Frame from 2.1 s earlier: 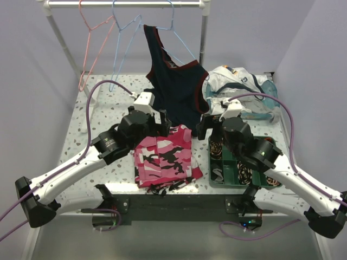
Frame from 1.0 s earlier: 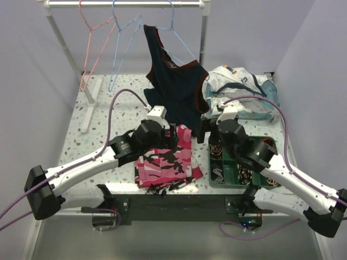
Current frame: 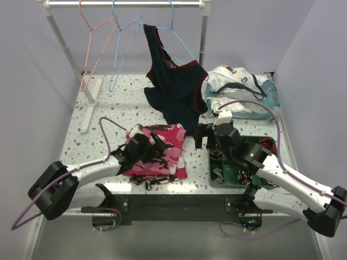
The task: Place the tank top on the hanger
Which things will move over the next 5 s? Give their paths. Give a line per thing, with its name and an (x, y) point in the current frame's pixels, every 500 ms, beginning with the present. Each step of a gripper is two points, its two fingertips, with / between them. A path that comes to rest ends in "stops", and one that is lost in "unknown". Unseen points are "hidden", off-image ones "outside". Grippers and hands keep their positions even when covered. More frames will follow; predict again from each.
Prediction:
pink camouflage garment: (155, 154) (136, 148) (106, 153) (102, 154) stops
white tank top with navy trim: (237, 81) (237, 81) (237, 81) (237, 81) (237, 81) (237, 81) (237, 81) (237, 81) (237, 79) (248, 63) (250, 65)
robot's left gripper: (154, 155)/(167, 147) (131, 148)/(138, 132) (97, 153)/(99, 135) (98, 142)/(109, 126) (133, 146)/(151, 141) (157, 135)/(177, 139) (156, 123)/(176, 127) (154, 121)/(175, 126) (155, 118)/(176, 122) (155, 113)/(176, 117) (152, 108)/(174, 111)
robot's right gripper: (194, 136)/(214, 133) (193, 137)/(212, 133) (191, 139)/(210, 134) (193, 127)/(214, 124) (215, 103)/(234, 108) (219, 81)/(232, 88) (219, 81)/(229, 88) (222, 80)/(225, 82) (231, 72)/(231, 72) (261, 20)/(261, 20) outside

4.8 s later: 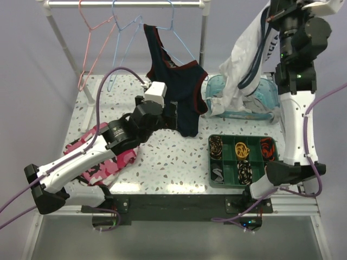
white tank top with navy trim: (249, 58) (252, 72) (171, 123) (158, 139) (150, 149) (150, 149) (152, 146) (156, 119) (161, 117) (162, 146) (163, 150)
robot's left gripper: (154, 110)/(176, 114) (145, 105)/(168, 107) (126, 105)/(148, 102) (130, 142)/(147, 139) (126, 163)/(141, 160) (127, 168)/(136, 166) (141, 141)/(141, 141) (111, 63)/(111, 63) (118, 71)/(118, 71) (139, 155)/(139, 155) (142, 140)/(157, 141)
robot's right gripper: outside (262, 0)/(262, 0) (156, 74)/(157, 73) (165, 146)/(177, 142) (168, 171)/(177, 168) (164, 172)/(168, 171) (177, 144)/(177, 143) (198, 47)/(199, 47) (200, 69)/(201, 69) (198, 156)/(198, 156) (187, 159)/(199, 155)

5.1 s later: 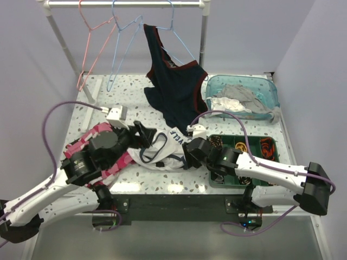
light blue wire hanger: (123, 43) (123, 43) (123, 43) (123, 43) (122, 43) (120, 42) (115, 45) (115, 59) (116, 87) (143, 113) (153, 121)
robot's left gripper: (140, 126)/(156, 129) (105, 46)/(131, 43) (97, 37)/(118, 37) (108, 45)/(123, 46) (117, 50)/(126, 52) (118, 51)/(119, 51) (111, 41)/(111, 41) (113, 60)/(113, 60) (117, 99)/(117, 99) (141, 127)/(141, 127) (151, 131)/(151, 131)
robot's right gripper: (186, 158)/(198, 153) (186, 157)/(198, 152) (185, 157)/(196, 151) (184, 157)/(196, 151) (183, 156)/(195, 151) (183, 156)/(194, 151) (182, 156)/(194, 151) (183, 157)/(195, 151) (184, 162)/(194, 156) (184, 188)/(192, 183) (184, 183)/(190, 180)

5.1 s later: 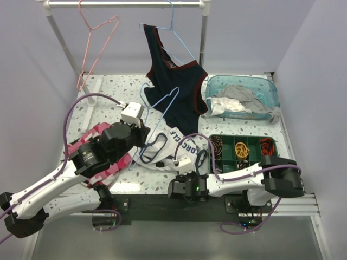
light blue wire hanger: (152, 120) (152, 136) (153, 144) (155, 152) (158, 152) (162, 150) (163, 147) (167, 142) (174, 137) (179, 138) (183, 138)
robot's left gripper: (149, 128)/(149, 128) (148, 142)/(148, 142) (148, 151)/(148, 151) (150, 157)/(150, 157) (153, 158)/(153, 158) (158, 156)/(158, 156) (158, 152)/(158, 152) (167, 145)/(167, 145) (171, 142)/(171, 142) (177, 143)/(177, 143) (178, 140)/(178, 140)
robot's right gripper: (186, 179)/(188, 178) (193, 151)/(193, 151) (198, 137)/(198, 137) (198, 132)/(198, 132) (198, 130)/(198, 130) (192, 123)/(192, 123) (189, 124)/(189, 124) (187, 127)/(187, 127) (189, 129)/(198, 124) (172, 125)/(179, 119) (174, 119)/(176, 117)

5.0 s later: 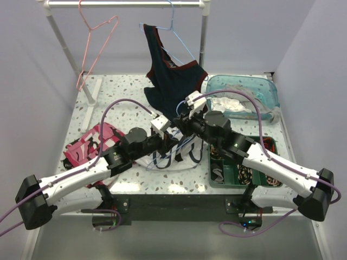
white tank top with navy trim: (169, 151) (169, 151) (168, 151) (167, 151) (167, 151) (167, 151) (167, 151) (167, 151) (166, 150) (166, 145) (166, 138)
light blue wire hanger: (183, 138) (185, 138) (187, 140) (192, 142) (194, 143) (194, 143) (194, 144) (198, 139) (201, 131) (201, 120) (195, 112)
robot's left gripper: (178, 140)/(178, 140) (178, 140)/(178, 140) (169, 130)/(178, 138) (155, 135)/(161, 137) (164, 155)/(169, 157) (169, 159)/(174, 161) (173, 162)/(173, 162) (162, 143)/(162, 143) (154, 138)/(154, 138) (154, 130)/(154, 130) (160, 108)/(160, 108)
robot's right gripper: (174, 119)/(177, 117) (176, 117)/(177, 117) (178, 123)/(179, 122) (185, 125)/(186, 125) (188, 125)/(188, 125) (187, 126)/(188, 125) (187, 126)/(187, 126) (193, 122)/(193, 122) (198, 113)/(198, 113) (198, 101)/(198, 100) (193, 91)/(194, 91)

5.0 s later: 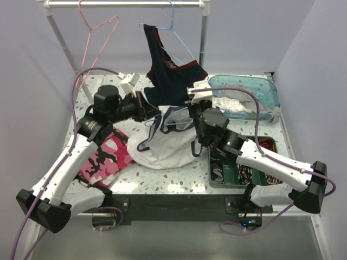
white tank top with navy trim: (166, 139) (166, 119) (170, 122) (172, 130) (170, 129) (172, 120) (174, 129) (173, 143) stops
light blue wire hanger: (196, 113) (183, 93) (185, 88) (181, 97) (177, 92) (184, 75) (181, 91) (172, 115) stops
robot's left gripper: (160, 111)/(160, 111) (149, 65)/(149, 65) (151, 84)/(151, 84) (137, 95)/(145, 97) (130, 92)/(137, 96) (108, 65)/(125, 80) (115, 69)/(129, 86) (134, 108)/(144, 120) (147, 122)/(154, 134) (150, 127)/(155, 135) (155, 133)/(156, 134)
robot's right gripper: (194, 92)/(195, 92) (183, 67)/(184, 67) (181, 65)/(182, 65) (179, 72)/(179, 72) (173, 65)/(173, 64) (182, 31)/(183, 31) (174, 61)/(174, 61) (166, 94)/(166, 93) (165, 91)/(165, 91) stops

